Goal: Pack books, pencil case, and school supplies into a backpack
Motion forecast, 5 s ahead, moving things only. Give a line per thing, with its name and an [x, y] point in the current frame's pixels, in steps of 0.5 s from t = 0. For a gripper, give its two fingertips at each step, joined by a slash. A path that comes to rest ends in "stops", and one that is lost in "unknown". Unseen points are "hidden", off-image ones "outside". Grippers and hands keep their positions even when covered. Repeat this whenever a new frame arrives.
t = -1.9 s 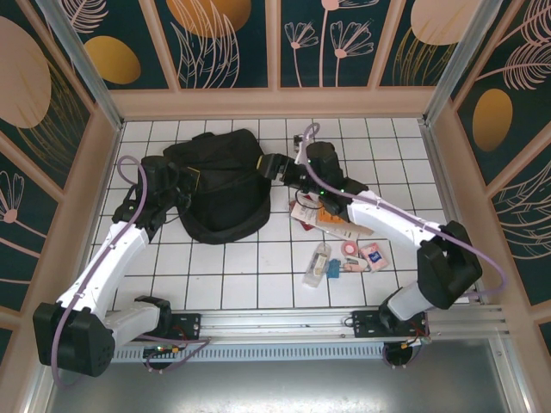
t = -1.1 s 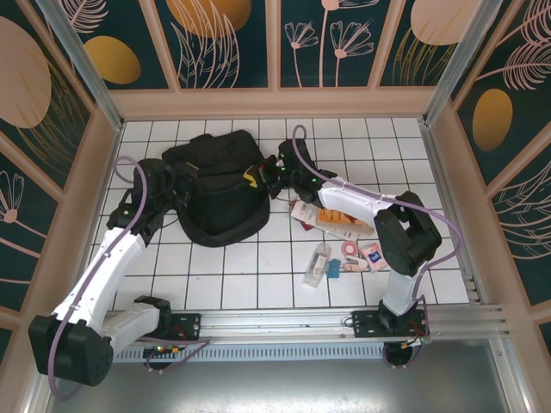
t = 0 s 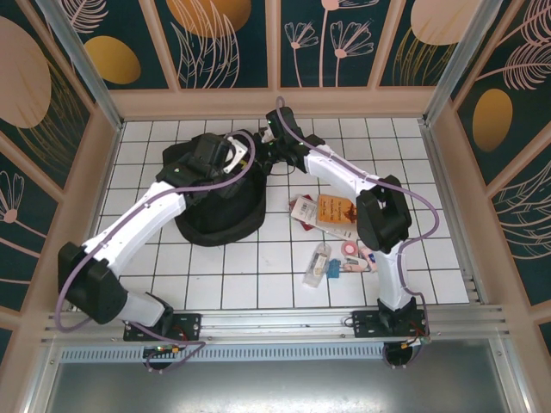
black backpack: [218, 188] [218, 188] [219, 188] [213, 195] [216, 195] [213, 197] [210, 199] stops
orange paperback book: [345, 213] [345, 213] [345, 213] [345, 213] [345, 213] [345, 213] [345, 213] [345, 213] [345, 213] [333, 212] [309, 210]
long white pencil packet: [325, 219] [325, 219] [325, 219] [325, 219] [325, 219] [325, 219] [325, 219] [325, 219] [325, 219] [320, 219] [311, 220]
small red notebook: [305, 213] [305, 213] [305, 213] [305, 213] [305, 213] [305, 213] [305, 213] [305, 213] [305, 213] [299, 213] [289, 215]
left gripper: [244, 165]/[238, 182] [241, 170]/[233, 188] [237, 175]/[228, 193] [215, 164]/[212, 169] [214, 160]/[212, 164] [214, 159]/[211, 164] [213, 158]/[210, 163] [216, 158]/[213, 162] [220, 158]/[218, 162] [225, 160]/[223, 164] [226, 162]/[224, 166]
right gripper: [238, 156]/[244, 164] [243, 159]/[248, 168] [248, 163]/[252, 172] [269, 155]/[281, 171] [240, 188]/[246, 194] [247, 186]/[252, 191] [254, 184]/[257, 189] [309, 181]/[315, 189] [360, 184]/[370, 197] [342, 202]/[357, 217] [321, 200]/[336, 214]

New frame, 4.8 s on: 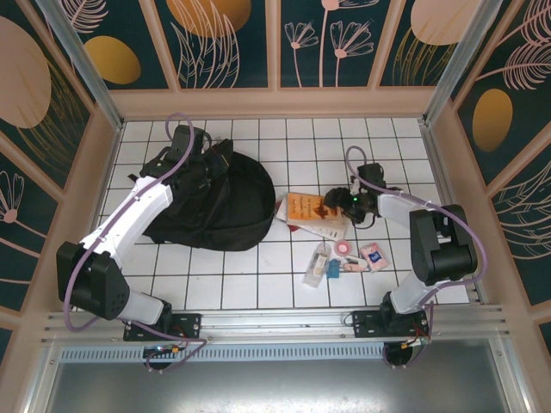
black backpack: [208, 199] [205, 200] [204, 200] [199, 200] [197, 200] [196, 200] [197, 200] [200, 189] [203, 191] [207, 194] [210, 195]
orange paperback book: [315, 211] [299, 209] [297, 208] [287, 210] [281, 205] [276, 200] [280, 202] [281, 176] [261, 170] [242, 175] [228, 178]
long white pencil packet: [312, 219] [309, 221] [306, 221] [298, 224] [296, 224] [296, 224] [298, 224] [306, 219] stops
small red notebook: [290, 214] [288, 216] [287, 216] [280, 219] stops
left gripper: [226, 161]/[224, 165] [226, 164]/[224, 168] [226, 164]/[224, 169] [226, 168]/[223, 172] [225, 169]/[223, 173] [225, 169]/[222, 173] [223, 169]/[220, 174] [215, 158]/[212, 163] [217, 157]/[214, 161] [224, 157]/[222, 162] [230, 157]/[227, 161]
right gripper: [324, 202]/[340, 215] [316, 196]/[330, 212] [315, 202]/[330, 215] [303, 200]/[318, 214] [289, 191]/[303, 204] [275, 180]/[287, 193] [282, 191]/[289, 197] [287, 171]/[291, 177] [267, 165]/[270, 171] [247, 168]/[251, 174] [233, 171]/[238, 177]

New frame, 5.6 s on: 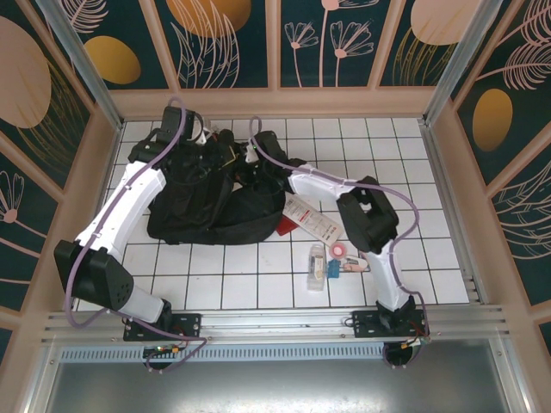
black backpack: [213, 193] [209, 193] [203, 197] [194, 203] [189, 208] [187, 214] [185, 217] [187, 217] [190, 217] [193, 215] [202, 211]
orange paperback book: [217, 179] [210, 186] [202, 194] [195, 201] [191, 206] [188, 210] [187, 213] [189, 213] [193, 214] [195, 214] [205, 211]
long white pencil packet: [308, 218] [308, 218] [308, 218] [308, 220] [308, 220] [308, 220] [308, 220] [310, 219] [313, 213] [319, 198] [311, 161]
small red notebook: [282, 219] [282, 219] [282, 219] [282, 219] [282, 219] [282, 219] [282, 219] [280, 219] [282, 210] [285, 209] [290, 207]
left gripper: [232, 154]/[230, 158] [226, 153]/[224, 158] [215, 157]/[212, 161] [199, 163]/[196, 167] [197, 168]/[194, 172] [204, 172]/[202, 176] [208, 175]/[206, 179] [210, 176]/[208, 180] [212, 176]/[209, 180] [212, 173]/[210, 177] [214, 168]/[211, 172]
right gripper: [226, 171]/[230, 178] [223, 168]/[232, 182] [238, 174]/[248, 188] [267, 185]/[275, 195] [281, 202]/[291, 211] [287, 224]/[299, 233] [290, 237]/[304, 246] [293, 231]/[304, 239] [296, 225]/[306, 231] [308, 212]/[314, 216] [310, 169]/[313, 175]

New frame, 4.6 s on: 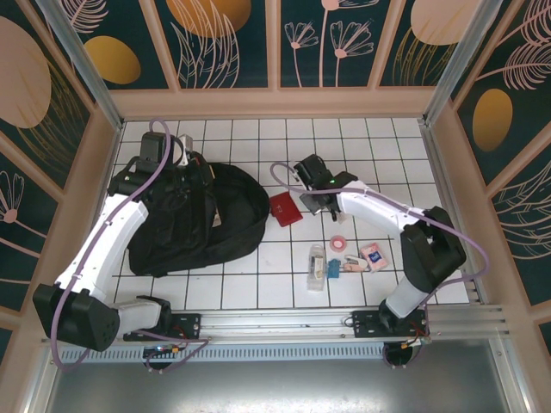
black backpack: [194, 215] [204, 209] [209, 208] [209, 206] [210, 205] stops
orange paperback book: [195, 214] [207, 211] [211, 209] [212, 208] [212, 207] [213, 206] [214, 205] hidden hidden hidden hidden
long white pencil packet: [320, 194] [308, 152] [268, 162] hidden hidden hidden hidden hidden hidden hidden hidden
left gripper: [213, 172]/[210, 176] [214, 166]/[212, 171] [214, 165]/[212, 169] [215, 162]/[212, 166] [216, 158]/[213, 163] [216, 156]/[213, 160] [218, 156]/[215, 160] stops
right gripper: [311, 209]/[315, 213] [310, 160]/[313, 165] [273, 164]/[276, 170] [250, 178]/[253, 183] [233, 190]/[236, 195] [220, 192]/[224, 198] [234, 194]/[246, 188] [229, 202]/[246, 188] [220, 198]/[236, 184] [217, 194]/[233, 182] [216, 193]/[231, 181]

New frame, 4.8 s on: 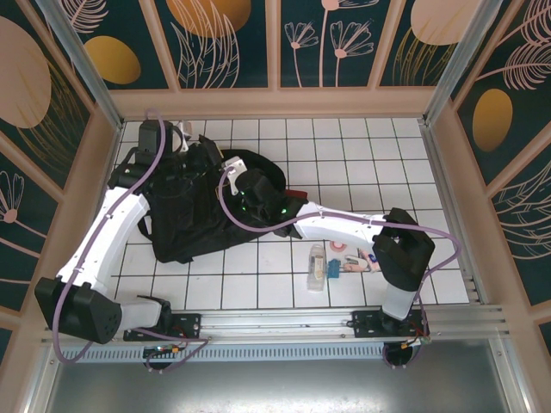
orange paperback book: hidden hidden [210, 202] [211, 202] [211, 201] [208, 200] [201, 198] stops
small red notebook: [294, 206] [294, 206] [294, 206] [294, 206] [293, 206] [289, 206] [279, 216] [274, 219] [273, 226] [272, 234] [271, 238]
left gripper: [221, 153]/[219, 157] [220, 157]/[217, 161] [212, 160]/[210, 165] [214, 162]/[212, 166] [224, 163]/[221, 167] [231, 166]/[228, 170] stops
right gripper: [216, 193]/[232, 181] [215, 193]/[230, 181] [226, 183]/[244, 170] [277, 181]/[289, 181] [300, 187]/[310, 197] [288, 191]/[304, 203] [283, 200]/[296, 213] [280, 203]/[292, 216] [270, 206]/[283, 219] [261, 210]/[275, 222] [262, 215]/[276, 226]

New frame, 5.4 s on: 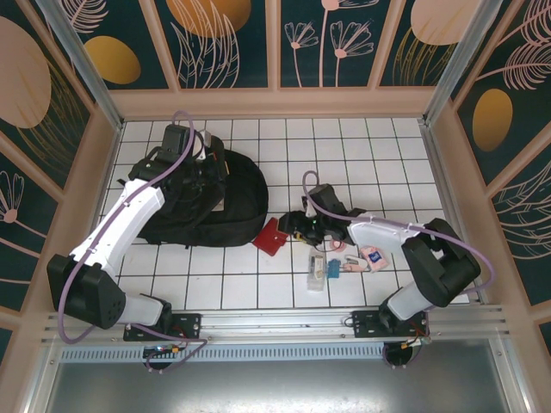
black backpack: [201, 196] [201, 198] [201, 198] [203, 197] [207, 196] [208, 196] [210, 196] [212, 199] [214, 203] [220, 211] [226, 219]
orange paperback book: [200, 194] [200, 194] [200, 194] [203, 196] [208, 199] [210, 200] [213, 200] [214, 202] [216, 203] [221, 209] [226, 217]
small red notebook: [271, 237] [269, 236] [265, 237] [268, 218] [275, 187] [248, 185] [220, 182] hidden hidden hidden [231, 203]
left gripper: [227, 168]/[225, 172] [228, 173]/[226, 177] [229, 174]/[226, 178] [225, 171]/[223, 176] [219, 166]/[216, 170] [219, 163]/[217, 168] [220, 161]/[217, 165] [225, 168]/[222, 172] [230, 175]/[227, 179] [230, 184]/[228, 189] [228, 194]/[226, 198]
right gripper: [278, 227]/[294, 237] [269, 229]/[285, 242] [267, 232]/[276, 241] [270, 215]/[274, 221] [275, 185]/[278, 189] [248, 181]/[251, 185] [220, 176]/[224, 182] [239, 176]/[244, 182] [258, 175]/[264, 182] [287, 197]/[294, 203] [316, 226]/[323, 231]

